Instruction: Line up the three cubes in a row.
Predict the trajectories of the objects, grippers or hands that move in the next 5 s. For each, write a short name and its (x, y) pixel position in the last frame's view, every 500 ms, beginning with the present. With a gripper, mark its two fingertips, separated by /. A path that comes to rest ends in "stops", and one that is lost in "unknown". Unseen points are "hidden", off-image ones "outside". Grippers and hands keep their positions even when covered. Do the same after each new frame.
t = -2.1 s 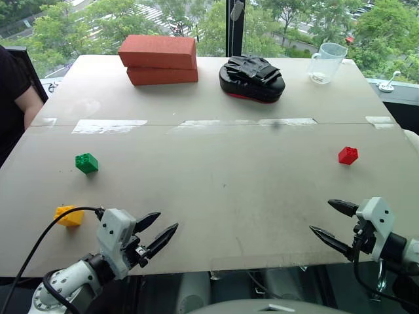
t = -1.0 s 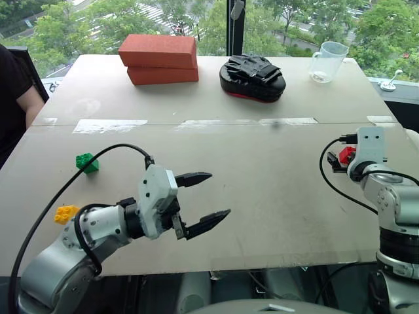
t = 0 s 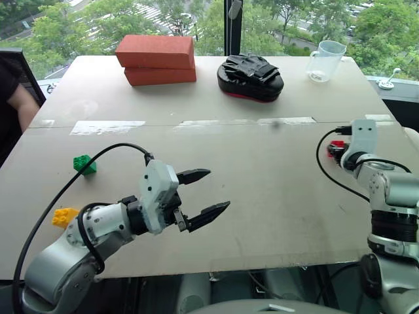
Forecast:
red cube: (336, 149) (245, 161) (246, 167) (248, 165) (249, 166) (249, 166) (249, 166) (249, 166) (250, 166) (253, 166) (254, 166)
green cube: (86, 164) (86, 164) (86, 164) (86, 164) (86, 164) (86, 163) (85, 163) (85, 162) (117, 160) (173, 157) (210, 158)
left gripper: (211, 171)/(230, 202) (186, 190)/(204, 220) (177, 193)/(196, 224) (177, 192)/(196, 224) (155, 188)/(178, 211) (117, 180)/(144, 189) (102, 169)/(121, 176) (86, 159)/(99, 163) (118, 154)/(126, 161) (176, 151)/(180, 163) (215, 152)/(216, 165)
right gripper: (340, 145)/(328, 148) (241, 153)/(238, 170) (242, 158)/(243, 175) (243, 156)/(245, 174) (242, 150)/(246, 178) (243, 141)/(244, 176) (243, 143)/(242, 181) (244, 145)/(239, 187) (257, 148)/(250, 189) (276, 152)/(266, 190) (291, 157)/(278, 193)

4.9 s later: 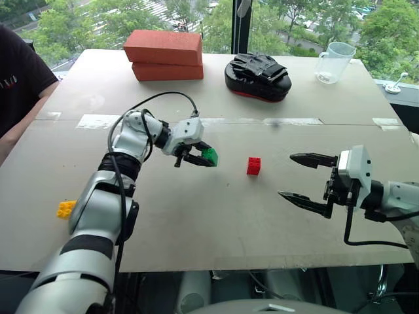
green cube: (209, 157) (214, 160) (218, 162) (216, 163) (215, 164) (215, 164) (216, 163) (220, 163) (217, 164) stops
yellow cube: (71, 211) (72, 210) (73, 209) (72, 210) (70, 212) (70, 212) (84, 202) (148, 159) (178, 154) (177, 158) (175, 161)
left gripper: (214, 151)/(215, 165) (218, 154)/(219, 167) (223, 154)/(222, 171) (152, 141)/(168, 152) (73, 148)/(108, 150) (52, 209)/(92, 205) (81, 197)/(105, 198) (150, 153)/(162, 164) (183, 147)/(186, 163) (179, 144)/(182, 163) (175, 141)/(177, 163)
right gripper: (290, 156)/(278, 192) (294, 159)/(281, 194) (297, 160)/(283, 194) (279, 158)/(269, 195) (259, 156)/(254, 196) (248, 162)/(251, 203) (252, 175)/(258, 220) (262, 172)/(261, 215) (273, 176)/(264, 216) (281, 175)/(270, 213) (289, 174)/(276, 210)

